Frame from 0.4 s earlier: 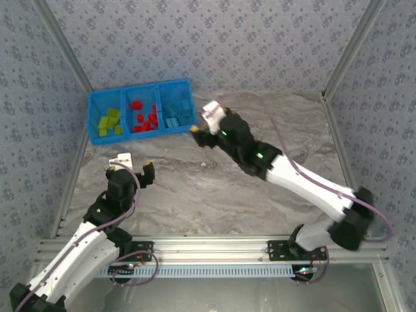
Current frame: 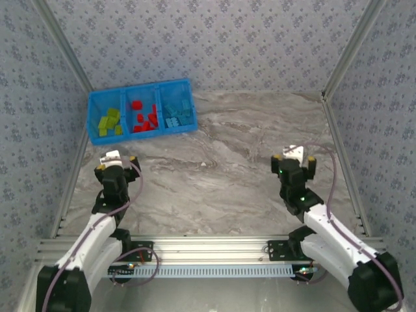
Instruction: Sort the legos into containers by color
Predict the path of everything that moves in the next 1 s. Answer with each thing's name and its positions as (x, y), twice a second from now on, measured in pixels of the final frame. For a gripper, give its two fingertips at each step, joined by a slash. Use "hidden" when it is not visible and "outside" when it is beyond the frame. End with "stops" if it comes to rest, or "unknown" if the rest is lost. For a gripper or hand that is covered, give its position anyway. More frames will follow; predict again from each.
robot's left gripper: (106, 165)/(130, 158) (114, 154)/(135, 150) (117, 150)/(139, 147)
robot's right gripper: (280, 155)/(307, 158) (283, 156)/(305, 159) (278, 149)/(300, 151)

